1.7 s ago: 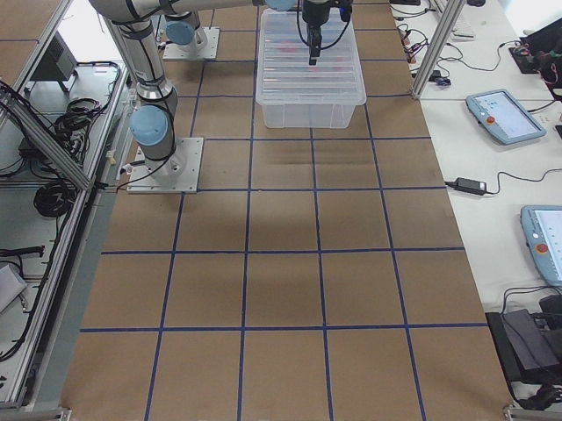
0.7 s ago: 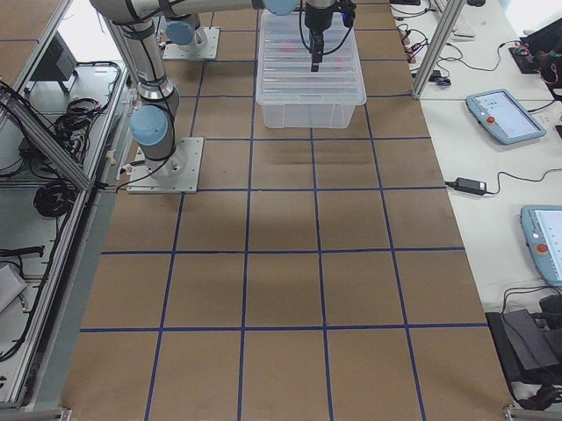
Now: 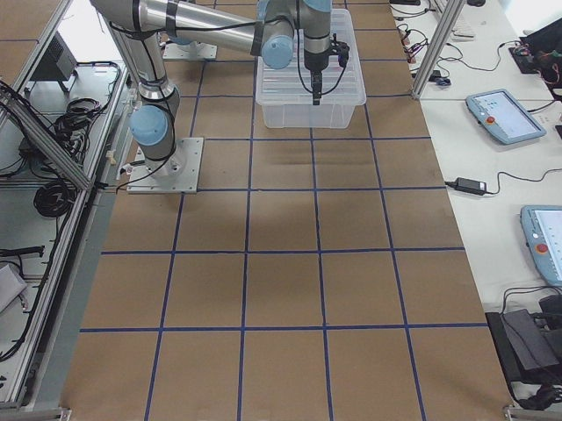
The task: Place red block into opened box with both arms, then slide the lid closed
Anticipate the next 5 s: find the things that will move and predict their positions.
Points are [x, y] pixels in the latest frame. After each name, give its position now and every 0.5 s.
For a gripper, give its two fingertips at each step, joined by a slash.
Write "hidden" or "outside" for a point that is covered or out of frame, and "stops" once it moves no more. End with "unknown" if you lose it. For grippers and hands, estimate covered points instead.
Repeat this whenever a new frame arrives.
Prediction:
clear plastic box lid: [310, 54] [310, 54] [310, 57] [310, 61] [311, 65] [311, 71] [311, 77] [311, 81] [311, 83] stops
robot's left gripper: outside outside outside outside/[305, 1] [301, 8]/[301, 16] [303, 17]/[303, 26] [303, 22]/[303, 29] [306, 14]/[306, 18] outside outside [315, 2]/[316, 6]
robot's right gripper: [315, 87]/[316, 104] [313, 98]/[314, 114] [313, 101]/[314, 117] [314, 110]/[314, 126] [315, 116]/[314, 133] [316, 123]/[315, 140] [315, 129]/[314, 147] [315, 136]/[312, 154] stops

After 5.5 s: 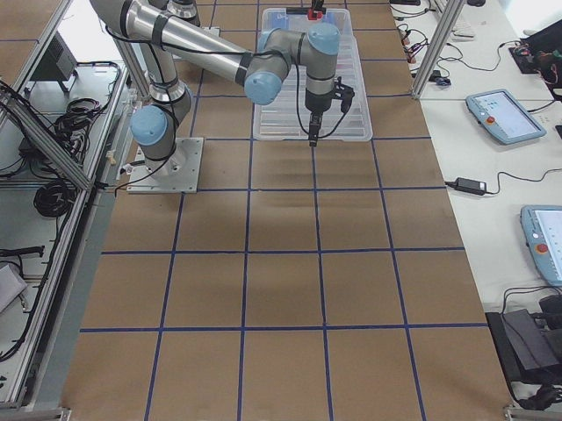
robot's left gripper: [312, 13]/[313, 17] [309, 21]/[310, 25] [310, 33]/[311, 37] [310, 43]/[311, 47] [309, 44]/[310, 49] [311, 32]/[313, 41] [311, 14]/[313, 24] outside outside outside outside
robot's right gripper: [317, 127]/[314, 146] [322, 78]/[320, 96] [315, 54]/[311, 70] [313, 54]/[310, 70] [314, 54]/[311, 71] [314, 56]/[311, 72] [318, 67]/[315, 84] [320, 110]/[320, 130] [311, 144]/[312, 166] [306, 149]/[307, 171] [307, 140]/[307, 161]

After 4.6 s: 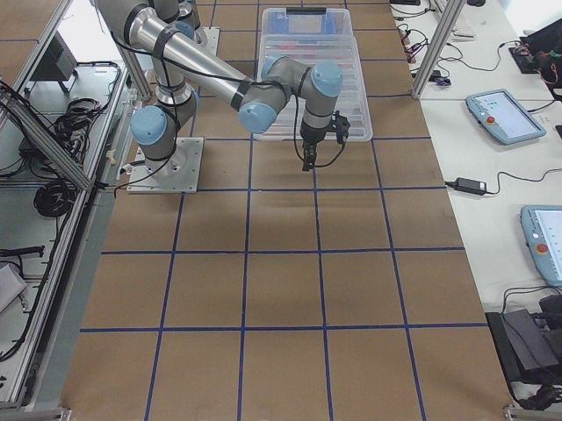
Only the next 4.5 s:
clear plastic box lid: [311, 85] [311, 77] [311, 69] [311, 62] [310, 55] stops
robot's right gripper: [306, 148]/[306, 169] [307, 138]/[307, 158] [309, 126]/[309, 145] [309, 111]/[310, 129] [310, 104]/[311, 122] [317, 68]/[319, 86] [311, 48]/[313, 66] stops

